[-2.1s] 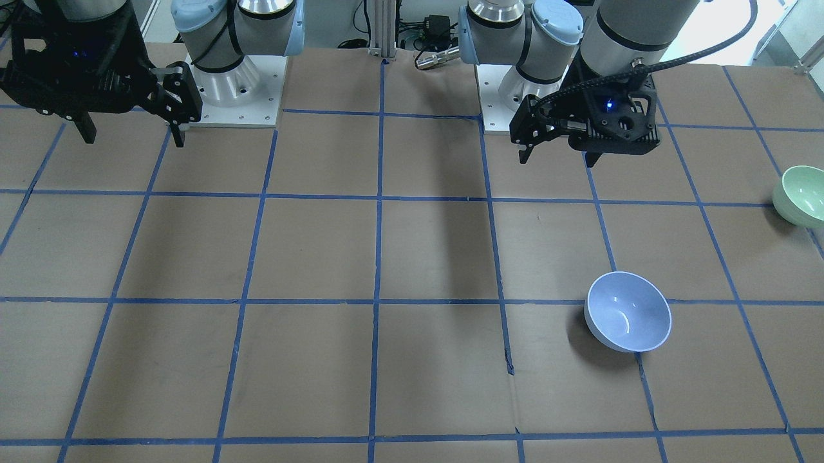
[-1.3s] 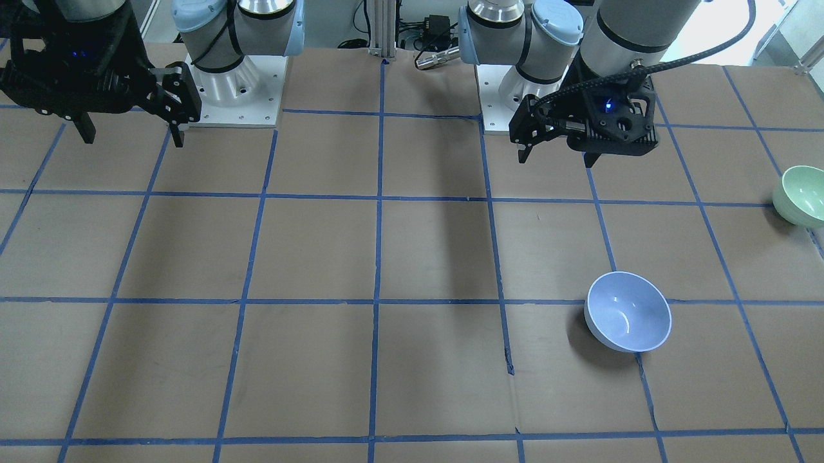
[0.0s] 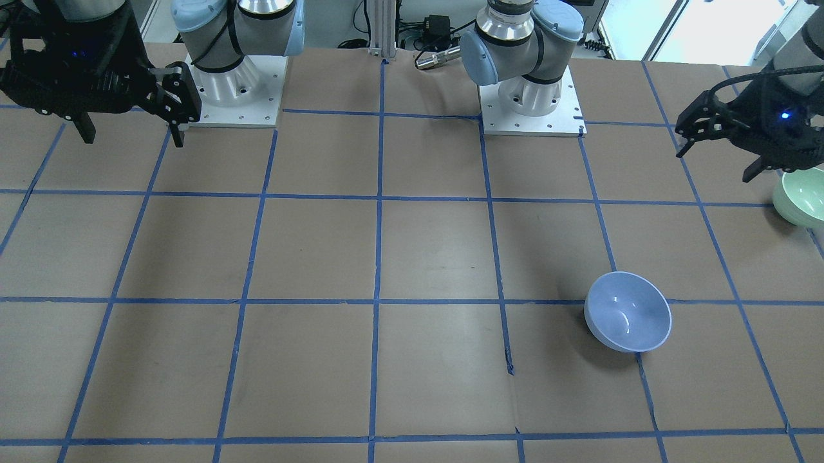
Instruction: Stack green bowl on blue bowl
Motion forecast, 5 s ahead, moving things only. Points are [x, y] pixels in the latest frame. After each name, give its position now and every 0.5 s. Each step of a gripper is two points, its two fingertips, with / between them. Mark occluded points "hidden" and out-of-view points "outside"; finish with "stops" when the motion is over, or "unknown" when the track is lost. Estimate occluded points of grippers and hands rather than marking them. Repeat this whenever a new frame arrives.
robot's left gripper: [742, 177]/[681, 155] [799, 169]/[741, 142] outside/[781, 141] outside/[801, 143] outside/[814, 148] outside/[808, 149] outside/[802, 151] [814, 189]/[786, 159] [810, 193]/[782, 164] [807, 195]/[781, 166] [797, 187]/[783, 172]

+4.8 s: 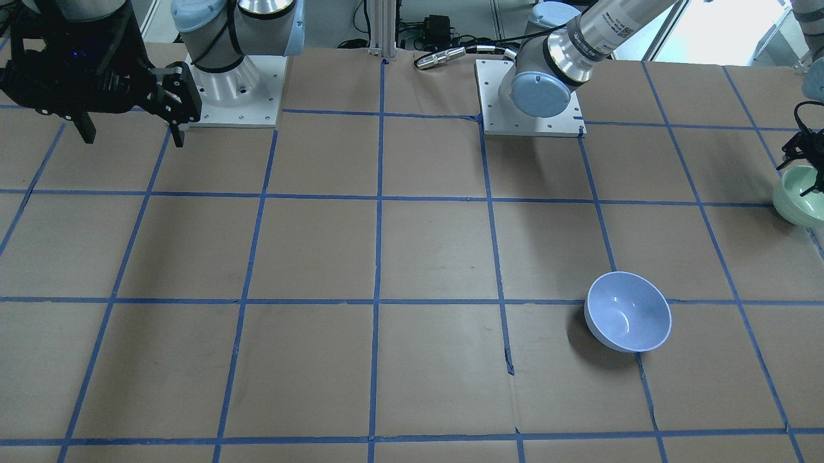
green bowl: [805, 197] [808, 198] [812, 199] [816, 200] [821, 200] [823, 208] [823, 221] [823, 235] [793, 258] [742, 281] [686, 300]
robot's left gripper: [805, 193]/[781, 167] [792, 179]/[790, 177] [794, 178]/[792, 176] [797, 176]/[795, 174] [804, 174]/[802, 172] [810, 178]/[809, 176] [815, 190]/[813, 188] [809, 202]/[807, 200] [772, 222]/[770, 220] [707, 246]/[704, 244] [645, 266]/[643, 264]

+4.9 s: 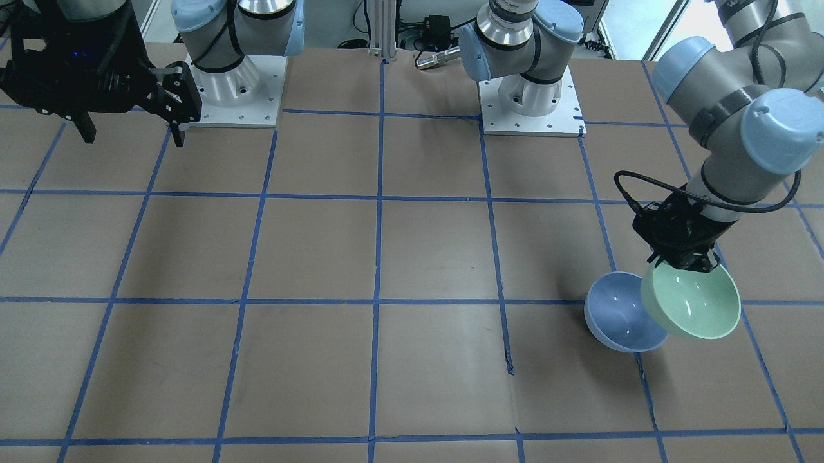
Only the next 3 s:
green bowl: [690, 300] [669, 303] [648, 307] [631, 310] stops
robot's left gripper: [655, 263]/[653, 261] [621, 272]/[619, 269] [623, 280]/[607, 264] [629, 273]/[589, 245] [600, 230]/[547, 207] [591, 188]/[533, 173] [570, 163]/[510, 153]

